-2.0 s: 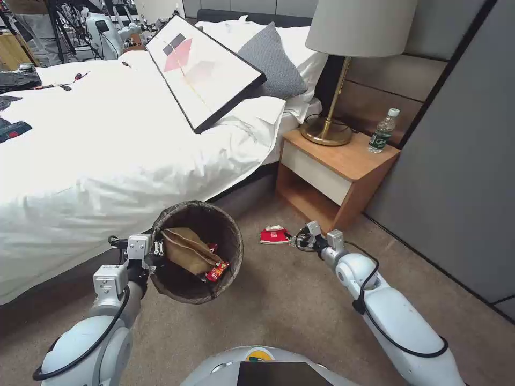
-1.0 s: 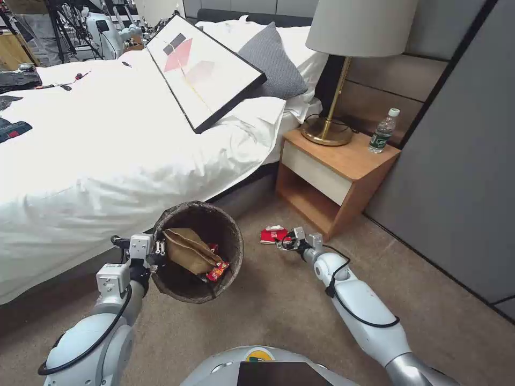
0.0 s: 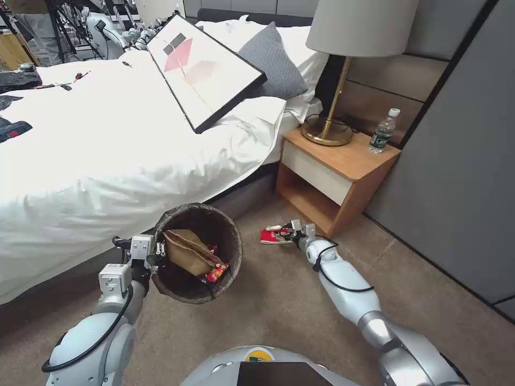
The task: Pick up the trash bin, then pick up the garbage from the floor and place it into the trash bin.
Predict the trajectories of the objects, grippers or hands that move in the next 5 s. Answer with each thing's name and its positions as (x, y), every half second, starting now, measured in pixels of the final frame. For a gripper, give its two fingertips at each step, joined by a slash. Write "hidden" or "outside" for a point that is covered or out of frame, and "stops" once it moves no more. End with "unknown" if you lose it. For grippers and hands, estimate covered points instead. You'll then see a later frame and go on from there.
red and white paper carton: (274, 236) (274, 236) (274, 236) (274, 236) (274, 236) (272, 236) (272, 233) (271, 230) (272, 228) (276, 222) (282, 217)
robot's right gripper: (292, 228)/(273, 231) (291, 228)/(272, 231) (290, 229)/(271, 234) (289, 227)/(272, 235) (286, 228)/(269, 237) (283, 229)/(270, 235) (279, 231)/(275, 232) (279, 232)/(279, 232) (282, 229)/(281, 229) (287, 224)/(287, 225) (295, 220)/(295, 220)

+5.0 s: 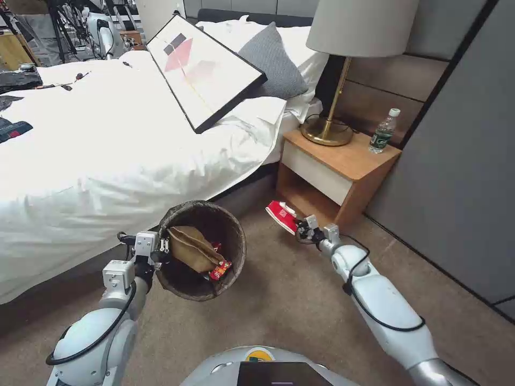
red and white paper carton: (282, 217) (294, 215) (298, 209) (295, 206) (270, 193) (232, 207) (212, 219) (205, 229) (201, 237) (203, 238) (210, 237)
robot's right gripper: (295, 220)/(295, 220) (308, 220)/(308, 220) (314, 215)/(314, 215) (313, 212)/(313, 213) (290, 201)/(290, 201) (252, 212)/(252, 212) (233, 227)/(233, 228) (224, 237)/(224, 237) (225, 239)/(225, 239) (223, 241)/(223, 242) (227, 237)/(225, 241)

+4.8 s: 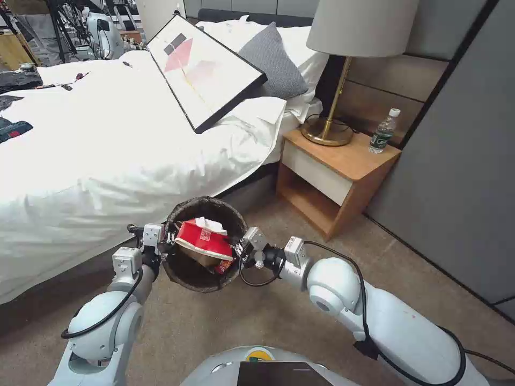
red and white paper carton: (204, 238) (218, 236) (222, 235) (221, 235) stops
robot's right gripper: (225, 240)/(225, 241) (232, 231)/(222, 243) (238, 222)/(215, 247) (254, 201)/(227, 226) (293, 196)/(264, 212) (338, 206)/(305, 213) (360, 226)/(324, 229) (365, 229)/(328, 233) (361, 229)/(325, 233) stops

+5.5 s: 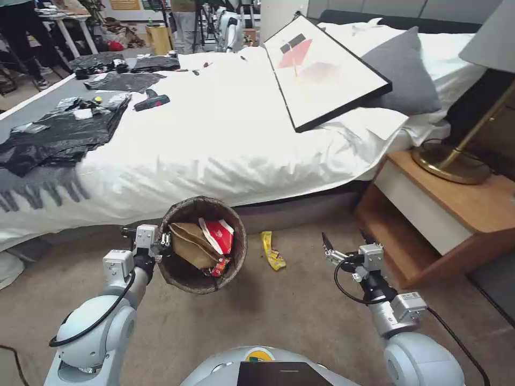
robot's right gripper: (358, 230)/(324, 235) (347, 234)/(316, 237) (325, 238)/(298, 242) (308, 246)/(284, 250) (296, 251)/(274, 257) (289, 247)/(267, 251) (287, 247)/(266, 250) (285, 253)/(265, 256) (286, 255)/(267, 258) (281, 256)/(273, 257) (279, 257)/(279, 257)

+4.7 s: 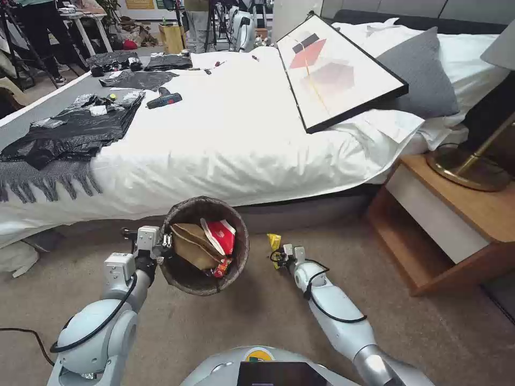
yellow snack wrapper: (277, 251) (279, 249) (295, 236) (310, 223) (286, 205) (257, 199) (226, 213) (209, 225) (203, 226) stops
robot's right gripper: (279, 257)/(276, 257) (282, 253)/(282, 253) (296, 239)/(296, 239) (310, 226)/(310, 226) (296, 203)/(296, 203) (248, 203)/(247, 203) (231, 216)/(231, 217) (211, 231)/(211, 232) (212, 230)/(207, 235) (219, 220)/(200, 238) (224, 215)/(197, 239)

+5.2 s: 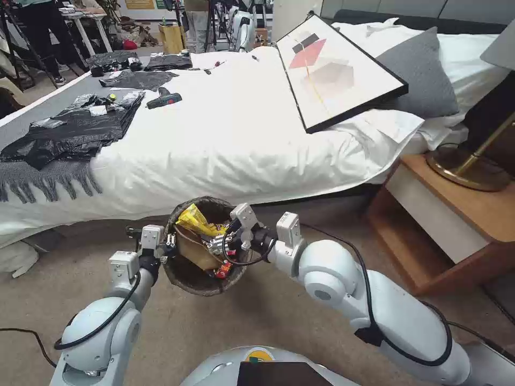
robot's right gripper: (226, 210)/(198, 235) (252, 199)/(224, 221) (316, 185)/(285, 197) (356, 199)/(319, 204) (368, 226)/(329, 227) (371, 224)/(331, 227) (372, 225)/(332, 227) (371, 226)/(332, 228) stops

